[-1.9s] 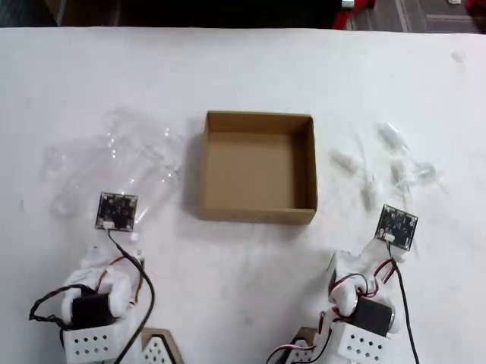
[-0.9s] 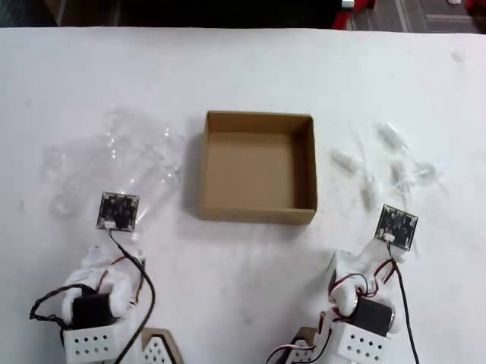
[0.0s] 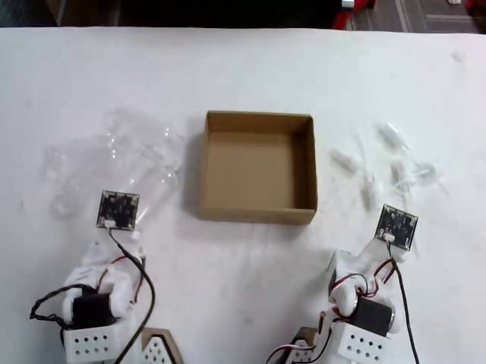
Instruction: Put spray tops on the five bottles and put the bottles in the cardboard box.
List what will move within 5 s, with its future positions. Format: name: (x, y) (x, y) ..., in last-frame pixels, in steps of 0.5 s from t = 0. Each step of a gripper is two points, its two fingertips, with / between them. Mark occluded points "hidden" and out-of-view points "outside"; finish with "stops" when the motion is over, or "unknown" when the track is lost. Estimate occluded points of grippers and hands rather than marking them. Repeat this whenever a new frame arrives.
left gripper: (112, 238)/(117, 239) (112, 237)/(117, 238) (110, 239)/(115, 240) (110, 239)/(115, 240) (109, 239)/(114, 240) (109, 239)/(114, 240) (110, 241)/(115, 242) (111, 242)/(115, 244) (112, 233)/(116, 236) (104, 216)/(109, 219) (90, 203)/(95, 206)
right gripper: (370, 250)/(375, 253) (370, 250)/(375, 253) (370, 250)/(375, 253) (382, 221)/(388, 223) (394, 191)/(400, 194) (387, 175)/(393, 177) (350, 178)/(356, 179) (313, 181)/(319, 180) (309, 175)/(315, 175) (307, 172)/(313, 172) (305, 171)/(311, 171)

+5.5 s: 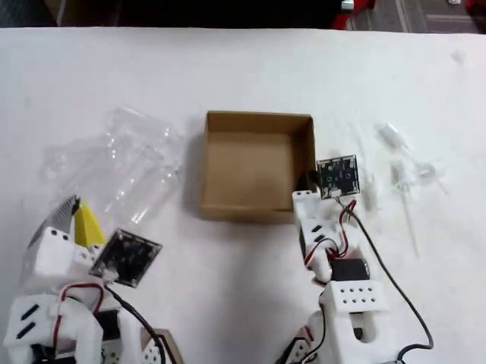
clear plastic bottle: (155, 197) (155, 197) (155, 197) (155, 197) (155, 197) (155, 197) (155, 196) (157, 190) (195, 155) (244, 130) (270, 121)
left gripper: (76, 196)/(81, 199) (99, 177)/(104, 181) (141, 162)/(160, 176) (160, 155)/(185, 170) (161, 158)/(187, 172) (161, 163)/(186, 178) (162, 168)/(184, 181) (169, 165)/(184, 174) (220, 109)/(236, 115) (251, 60)/(271, 65) (261, 62)/(278, 63)
right gripper: (305, 171)/(311, 171) (305, 171)/(311, 171) (314, 170)/(320, 170) (318, 168)/(324, 168) (319, 168)/(325, 168) (319, 168)/(325, 168) (319, 168)/(325, 168) (319, 168)/(325, 168) (319, 168)/(325, 168) (312, 169)/(318, 168) (291, 172)/(296, 171)

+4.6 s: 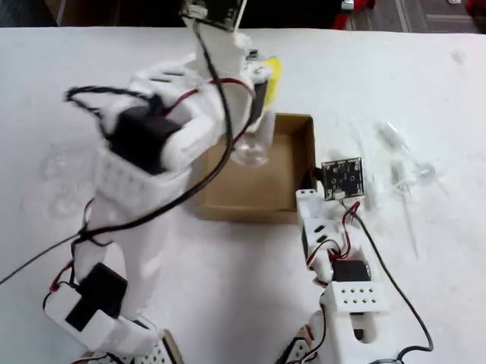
clear plastic bottle: (254, 125) (274, 121) (290, 123) (289, 130) (292, 134) (296, 134) stops
left gripper: (256, 52)/(276, 56) (265, 64)/(282, 64) (282, 73)/(297, 73) (289, 87)/(302, 88) (297, 94)/(309, 96) (303, 92)/(316, 93) (303, 92)/(321, 94) (288, 84)/(329, 92) (221, 55)/(273, 61) (168, 113)/(204, 127) (132, 143)/(159, 161)
right gripper: (310, 169)/(316, 168) (299, 170)/(304, 169) (333, 162)/(339, 162) (343, 165)/(349, 165) (352, 166)/(358, 167) (355, 165)/(361, 167) (355, 165)/(361, 167) (355, 165)/(361, 167) (355, 165)/(361, 167) (346, 164)/(352, 166) (341, 164)/(347, 165)

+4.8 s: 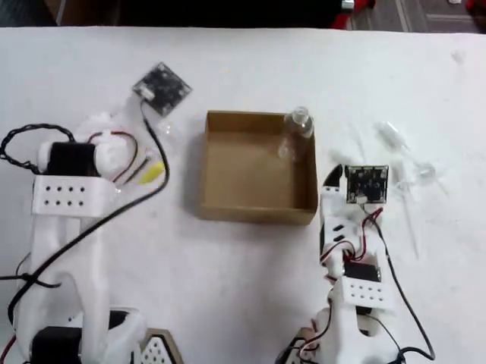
left gripper: (137, 148)/(163, 166) (125, 137)/(152, 154) (113, 126)/(141, 143) (109, 124)/(137, 141) (110, 130)/(143, 150) (110, 134)/(144, 154) (109, 136)/(137, 152) (109, 138)/(137, 155) (110, 138)/(132, 152) (110, 139)/(127, 150) (110, 139)/(122, 148)

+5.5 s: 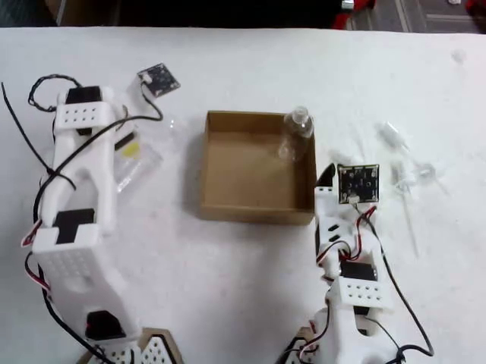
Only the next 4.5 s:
clear plastic bottle: (90, 182) (91, 180) (93, 177) (95, 167) (99, 158) hidden (222, 168) (254, 161) (280, 163) (286, 173)
left gripper: (112, 144)/(131, 156) (113, 149)/(132, 162) (114, 149)/(131, 161) (116, 138)/(129, 147) (126, 124)/(142, 133) (142, 121)/(161, 129) (209, 120)/(231, 127) (269, 113)/(289, 121) (291, 121)/(309, 128) (297, 138)/(313, 145)
right gripper: (333, 163)/(339, 165) (333, 163)/(339, 165) (333, 163)/(339, 165) (333, 163)/(339, 165) (333, 163)/(339, 165) (333, 163)/(339, 165) (344, 165)/(351, 166) (363, 165)/(368, 167) (372, 165)/(377, 166) (372, 165)/(377, 166)

